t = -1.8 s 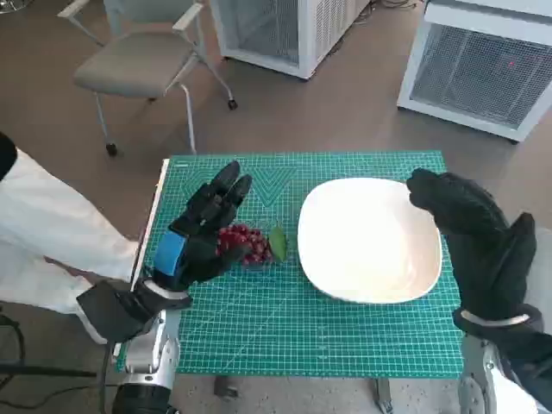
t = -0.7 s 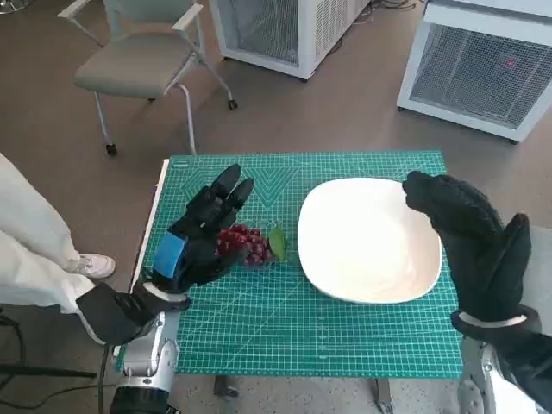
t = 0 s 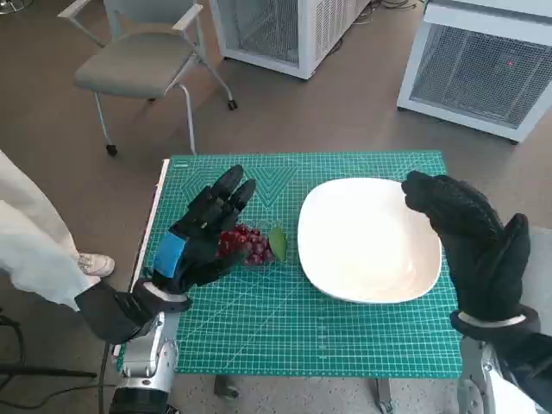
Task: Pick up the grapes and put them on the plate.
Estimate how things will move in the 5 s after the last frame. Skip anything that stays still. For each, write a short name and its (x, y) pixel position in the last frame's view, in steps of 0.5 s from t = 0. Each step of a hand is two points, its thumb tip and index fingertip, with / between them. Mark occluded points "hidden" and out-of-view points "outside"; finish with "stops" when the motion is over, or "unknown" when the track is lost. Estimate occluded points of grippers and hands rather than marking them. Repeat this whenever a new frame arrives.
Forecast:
left black-gloved robot hand: (248, 251)/(253, 181) (245, 255)/(250, 184) (247, 271)/(254, 191) (245, 281)/(260, 204) (245, 273)/(258, 205) (244, 265)/(256, 206) (245, 258)/(256, 211) (246, 254)/(259, 218) (248, 254)/(261, 218) (250, 249)/(262, 213) (251, 247)/(266, 214)
right black-gloved robot hand: (521, 216)/(410, 178) (521, 216)/(409, 178) (525, 216)/(412, 176) (528, 214)/(415, 176) (529, 213)/(415, 175) stops

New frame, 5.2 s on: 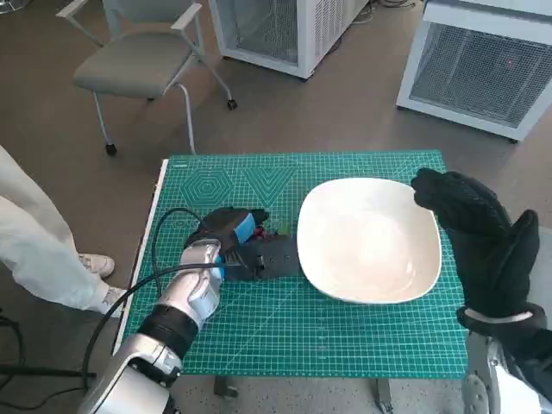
bunch of red grapes: (251, 240) (247, 238) (246, 226) (251, 208) (253, 207) (256, 206) (258, 205) (315, 199) (373, 193) (395, 195) (390, 203)
left black-gloved robot hand: (252, 248)/(267, 216) (248, 244)/(263, 212) (252, 235)/(271, 211) (255, 220)/(276, 187) (256, 217)/(279, 185) (256, 214)/(281, 183) (257, 211)/(284, 180) (313, 204)/(345, 177) (368, 198)/(406, 174) (391, 200)/(433, 176) (391, 204)/(437, 178)
right black-gloved robot hand: (531, 211)/(418, 174) (530, 210)/(417, 173) (531, 208)/(418, 172) (531, 208)/(417, 171) (532, 209)/(418, 171) (533, 210)/(419, 171) (534, 210)/(419, 172) (541, 218)/(428, 176) (549, 225)/(437, 180) (550, 232)/(445, 183) (550, 236)/(448, 185)

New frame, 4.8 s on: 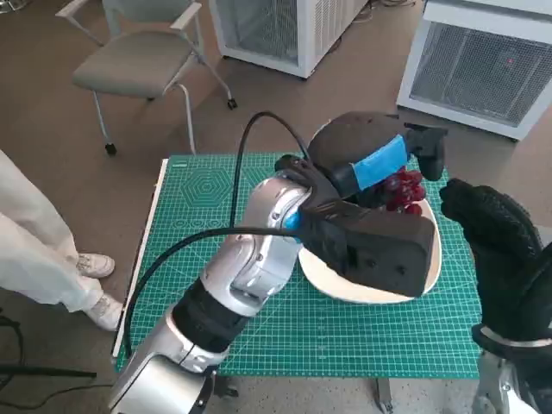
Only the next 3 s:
bunch of red grapes: (392, 197) (387, 212) (382, 226) (376, 239) stops
left black-gloved robot hand: (390, 203)/(435, 178) (393, 207)/(440, 179) (396, 200)/(444, 153) (399, 192)/(448, 128) (332, 184)/(346, 108) (273, 206)/(278, 144) (254, 224)/(262, 172)
right black-gloved robot hand: (550, 235)/(448, 185) (550, 236)/(448, 185) (550, 236)/(447, 185) (550, 235)/(446, 185) (550, 233)/(444, 185) (550, 226)/(440, 180) (546, 219)/(436, 175)

